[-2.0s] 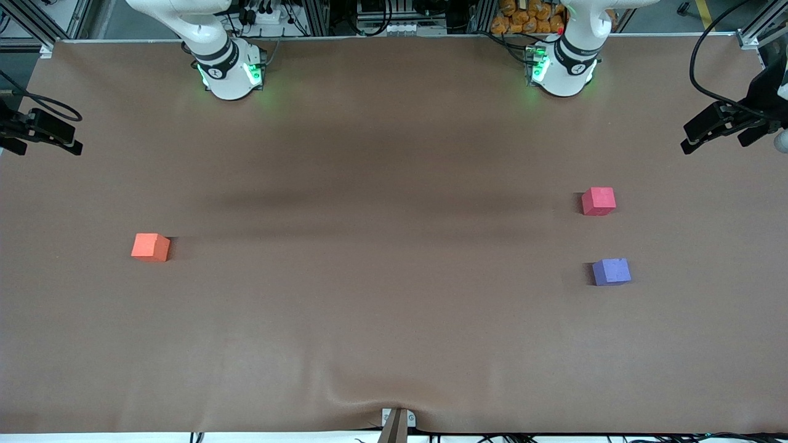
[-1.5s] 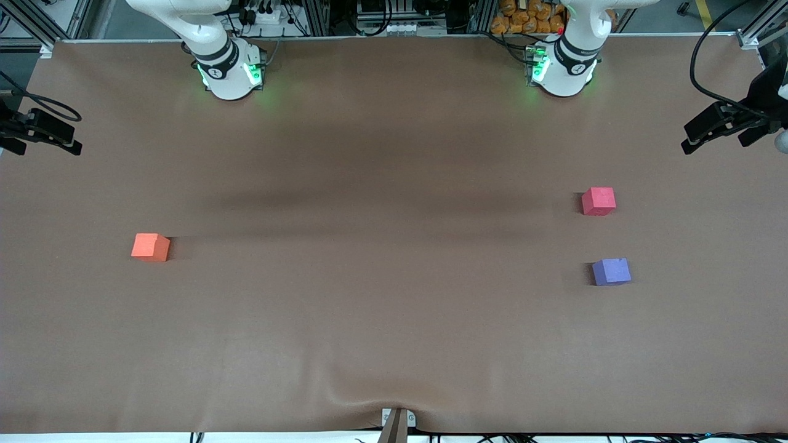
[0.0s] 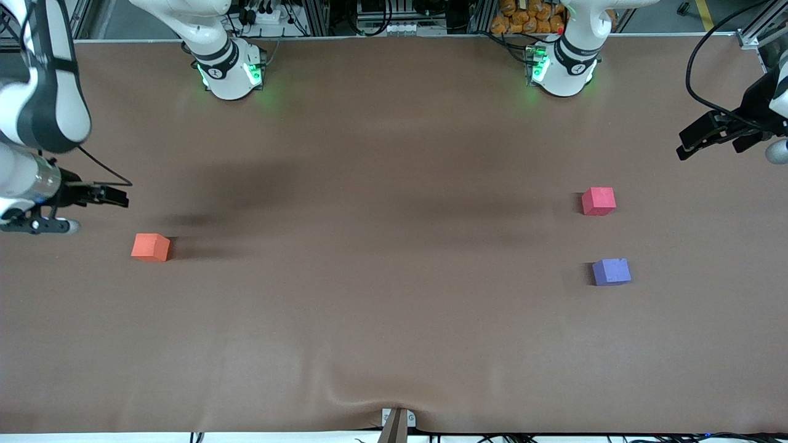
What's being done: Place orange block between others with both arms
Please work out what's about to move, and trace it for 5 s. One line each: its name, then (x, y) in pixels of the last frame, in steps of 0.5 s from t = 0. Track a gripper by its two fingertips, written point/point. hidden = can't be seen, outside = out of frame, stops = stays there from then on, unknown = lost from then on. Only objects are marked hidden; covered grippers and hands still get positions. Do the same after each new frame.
orange block: (150, 247) (150, 247) (151, 249) (151, 249) (151, 249) (149, 255) (202, 264) (319, 250) (386, 230) (394, 228) (395, 227)
robot's left gripper: (681, 156)/(733, 149) (678, 159)/(729, 152) (675, 161)/(726, 153) (676, 161)/(727, 153) (679, 160)/(730, 153) (679, 160)/(730, 153) (678, 160)/(729, 153) (674, 162)/(725, 155) (668, 162)/(719, 156) (665, 164)/(716, 158) (643, 170)/(694, 166)
robot's right gripper: (87, 203)/(125, 204) (108, 231)/(143, 230) (124, 242)/(157, 239) (126, 247)/(159, 243) (132, 248)/(158, 245) (135, 255)/(154, 251) (185, 267)/(203, 257) (312, 249)/(330, 243) (374, 227)/(392, 224) (383, 226)/(400, 225) (381, 227)/(406, 226)

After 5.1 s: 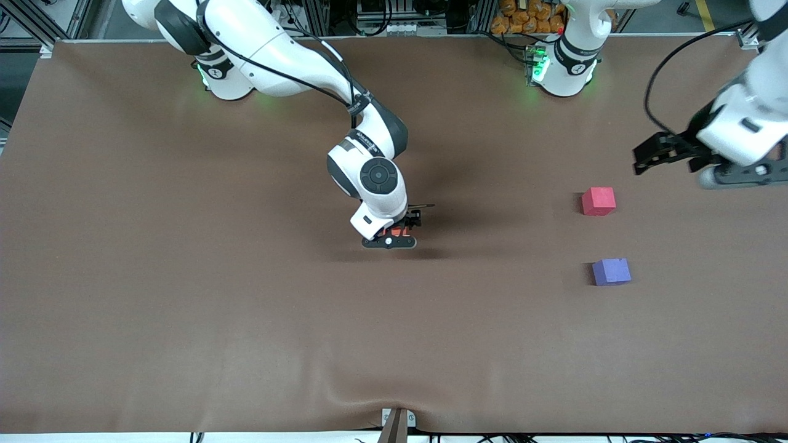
orange block: (395, 226) (395, 226) (395, 226) hidden hidden hidden (396, 226) (396, 226) (396, 226) (398, 225) (420, 236)
robot's left gripper: (637, 171)/(687, 168) (538, 208)/(582, 201) (443, 234)/(483, 228) (383, 237)/(418, 237) (373, 233)/(406, 236) (373, 223)/(405, 227) (377, 223)/(409, 227) (380, 221)/(412, 224) (380, 219)/(412, 221) (382, 220)/(411, 219) (387, 222)/(405, 221)
robot's right gripper: (380, 227)/(408, 227) (365, 239)/(400, 240) (290, 257)/(328, 262) (212, 243)/(253, 245) (117, 209)/(160, 208) (70, 173)/(116, 173) (41, 151)/(90, 151) (31, 150)/(81, 150) stops

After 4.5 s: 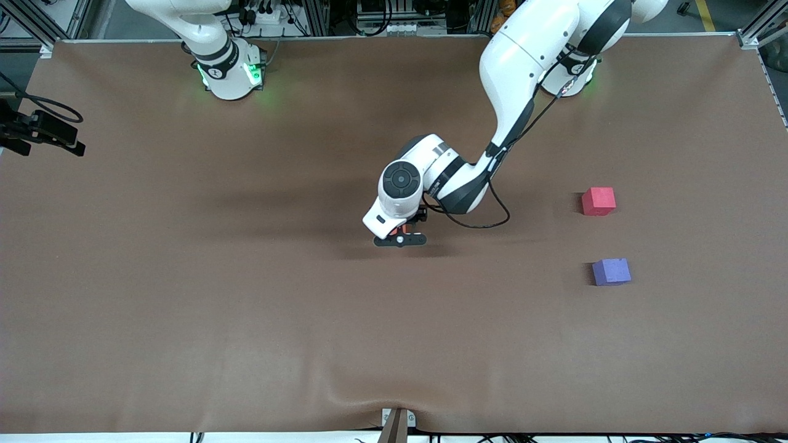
orange block: (398, 225) (421, 236) (444, 248) (509, 244) (584, 236) (620, 234) (615, 236) (608, 238) stops
robot's left gripper: (382, 220)/(411, 219) (387, 222)/(405, 221) (421, 236)/(440, 231) (525, 234)/(545, 229) (593, 228)/(612, 224) (612, 231)/(630, 228) (607, 234)/(624, 231) (599, 234)/(616, 233) (598, 235)/(615, 234) (597, 234)/(616, 234) (596, 240)/(628, 240)

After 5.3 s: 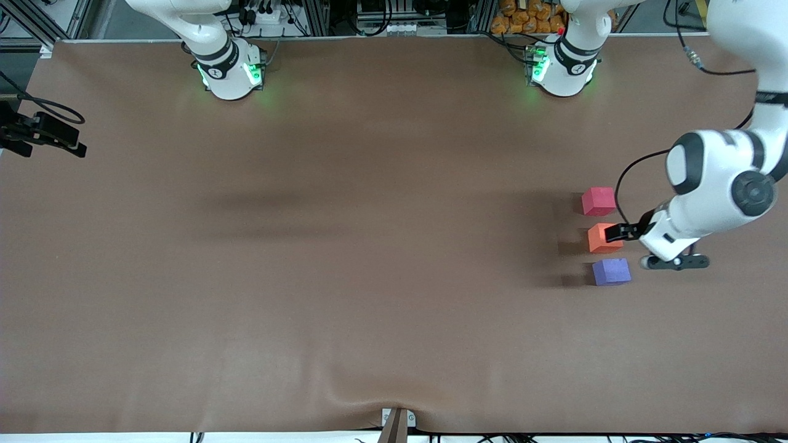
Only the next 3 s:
robot's left gripper: (610, 239)/(646, 238) (639, 231)/(680, 228) (677, 203)/(726, 198) (694, 179)/(747, 174) (701, 161)/(756, 156) (702, 143)/(757, 138) (709, 143)/(764, 138)

